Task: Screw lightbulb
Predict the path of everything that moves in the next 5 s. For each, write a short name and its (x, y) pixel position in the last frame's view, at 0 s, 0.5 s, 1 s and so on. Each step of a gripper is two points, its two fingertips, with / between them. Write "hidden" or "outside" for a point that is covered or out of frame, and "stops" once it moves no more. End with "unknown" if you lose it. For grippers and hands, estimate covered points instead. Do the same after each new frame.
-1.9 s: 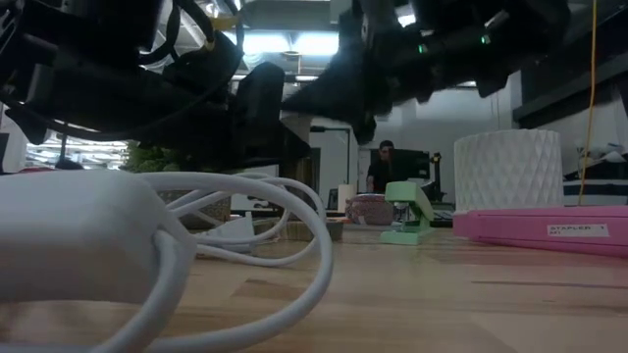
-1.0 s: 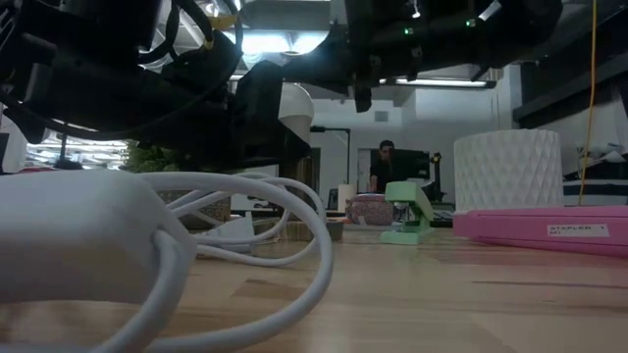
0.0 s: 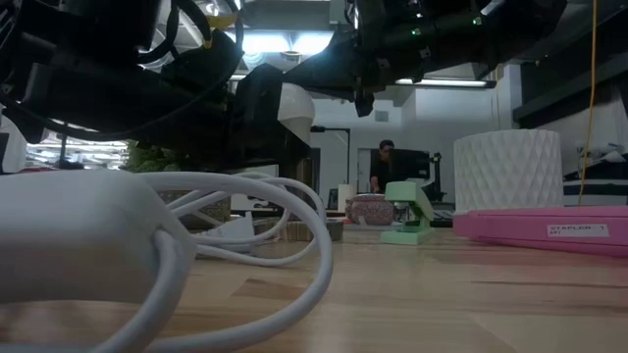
robot's right gripper: (287, 89)/(287, 90) (303, 90)/(304, 91) (303, 94)/(304, 95) (303, 95)/(304, 96) (304, 95)/(304, 96) (303, 94)/(304, 95) (303, 94)/(303, 95) (303, 93)/(303, 94) (300, 86)/(300, 87) (299, 82)/(299, 84) (298, 81)/(299, 82)

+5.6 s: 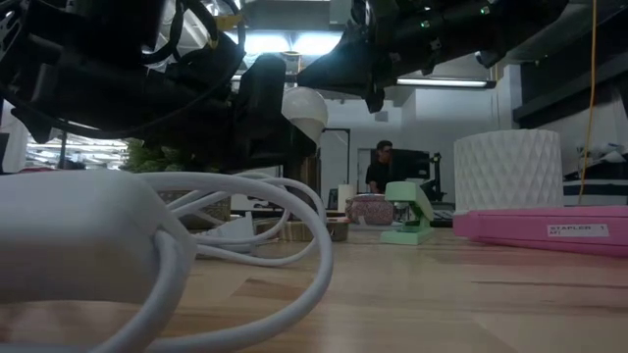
brass lamp socket base: (304, 201) (299, 201) (296, 201) (295, 201) (295, 201) (294, 201) (293, 201) (293, 201) (293, 201) (293, 201) (282, 200)
robot's right gripper: (298, 80)/(299, 81) (298, 79)/(299, 80) (298, 79)/(299, 80) (298, 77)/(298, 78) (298, 76)/(298, 77) (304, 41)/(304, 42) (318, 58)/(318, 59) (328, 103)/(329, 104) (318, 91)/(318, 92) (310, 92)/(311, 93) (307, 93)/(307, 94)

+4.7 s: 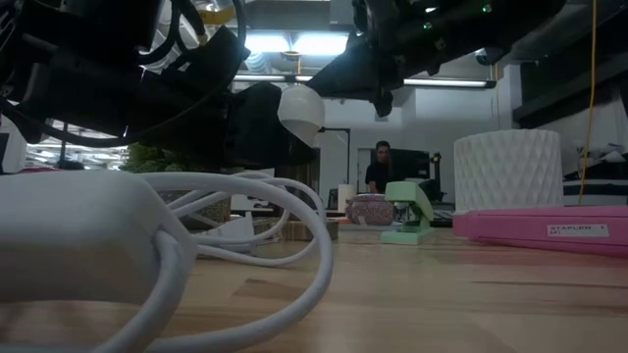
white light bulb: (299, 123) (289, 123) (280, 128) (283, 123) (292, 109) (292, 94) (252, 35) (223, 18) (212, 12) (212, 12) (226, 14)
brass lamp socket base: (292, 201) (276, 200) (243, 199) (244, 199) (244, 199) (244, 199) (244, 199) (244, 199) (251, 200) (290, 201) (315, 202)
white power adapter: (90, 236) (90, 236) (110, 238) (110, 238) (110, 238) (110, 238) (110, 238) (110, 238) (110, 238) (100, 237) (91, 235)
white looped cable: (232, 255) (232, 255) (243, 262) (243, 262) (243, 262) (243, 262) (243, 262) (243, 262) (243, 262) (232, 258) (225, 256)
robot's left gripper: (288, 158)/(311, 158) (287, 155)/(309, 159) (284, 154)/(308, 158) (286, 149)/(310, 151) (301, 131)/(322, 133) (303, 118)/(319, 119) (261, 61)/(280, 59) (229, 38)/(247, 32) stops
robot's right gripper: (307, 93)/(307, 94) (308, 96)/(308, 97) (308, 100)/(309, 101) (308, 97)/(308, 99) (307, 93)/(307, 94) (312, 89)/(312, 90) (315, 100)/(316, 101) (270, 92)/(271, 94) (253, 157)/(254, 158) (293, 169)/(293, 169) (320, 149)/(321, 150)

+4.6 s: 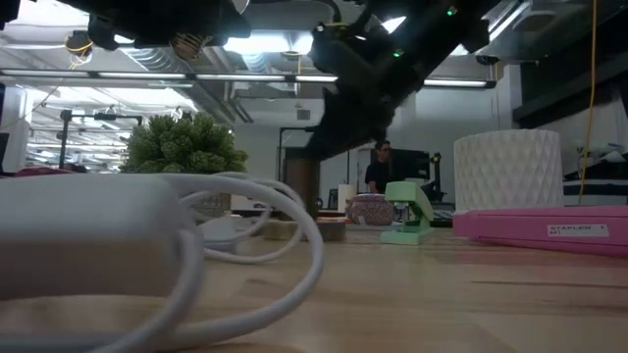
white light bulb: (212, 12) (230, 14) (268, 51) (302, 88) (300, 90) (301, 92) (304, 95) (306, 99) (309, 103) stops
brass lamp socket base: (301, 201) (318, 202) stops
robot's left gripper: (228, 37)/(246, 30) (238, 40)/(256, 31) (286, 86)/(304, 74) (325, 122)/(341, 111) (324, 127)/(338, 118) (322, 132)/(337, 124) (331, 137)/(346, 127) (337, 142)/(350, 133) (338, 147)/(352, 138) stops
robot's right gripper: (305, 166)/(306, 167) (319, 132)/(320, 132) (321, 82)/(321, 83) (321, 83)/(321, 84) (336, 101)/(336, 102) (332, 97)/(333, 97) (316, 77)/(317, 78) (323, 86)/(324, 87) (330, 94)/(331, 95) stops

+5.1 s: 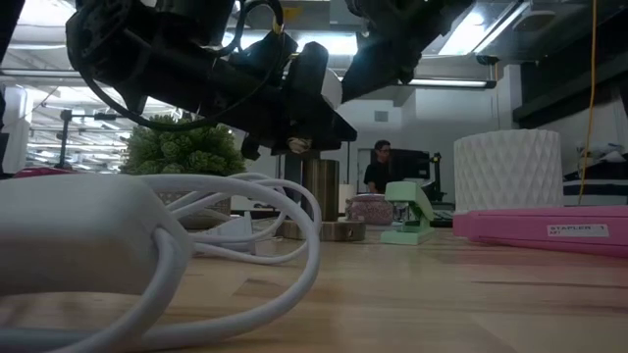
white light bulb: (312, 105) (301, 84) (192, 92) (137, 150) (138, 190) (139, 203) (139, 205) (148, 194) (184, 137) (233, 48) (256, 19)
robot's left gripper: (340, 144)/(353, 137) (333, 125)/(346, 114) (211, 137)/(219, 123) (123, 221)/(133, 216) (120, 239)/(131, 234) (116, 241)/(133, 233) (115, 241)/(133, 233) (116, 222)/(130, 211) (132, 176)/(147, 158) (241, 61)/(251, 35) (254, 54)/(268, 37)
robot's right gripper: (335, 100)/(336, 100) (345, 109)/(345, 109) (348, 111)/(348, 112) (348, 111)/(348, 111) (348, 111)/(348, 112) (348, 111)/(348, 112) (348, 111)/(348, 112) (349, 110)/(349, 110) (360, 49)/(360, 50) outside outside

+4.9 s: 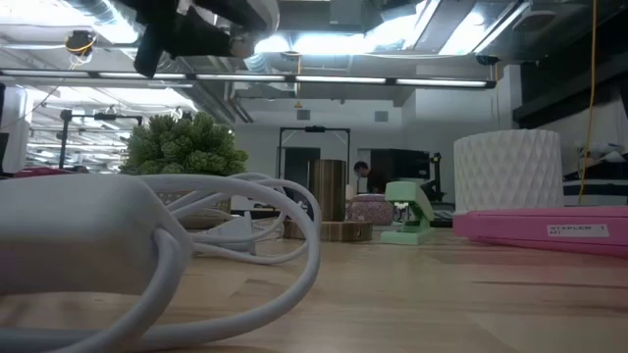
white light bulb: (248, 14) (285, 41) (323, 68) (337, 91) (336, 109) (333, 120) (331, 129) (330, 127) (331, 127) (335, 129) (329, 130)
robot's left gripper: (252, 49)/(264, 29) (272, 75)/(287, 62) (323, 100)/(338, 87) (342, 120)/(356, 109) (334, 140)/(348, 131) (327, 159)/(342, 153) (327, 159)/(342, 154) (326, 161)/(341, 155) (326, 167)/(341, 162) (330, 173)/(347, 168) (328, 162)/(350, 158)
robot's right gripper: outside outside (412, 33)/(412, 34) (383, 66)/(383, 68) (355, 76)/(355, 78) (335, 92)/(335, 93) (340, 114)/(340, 115) (334, 110)/(335, 111) (333, 108)/(333, 109) (335, 110)/(335, 111) (336, 114)/(336, 115)

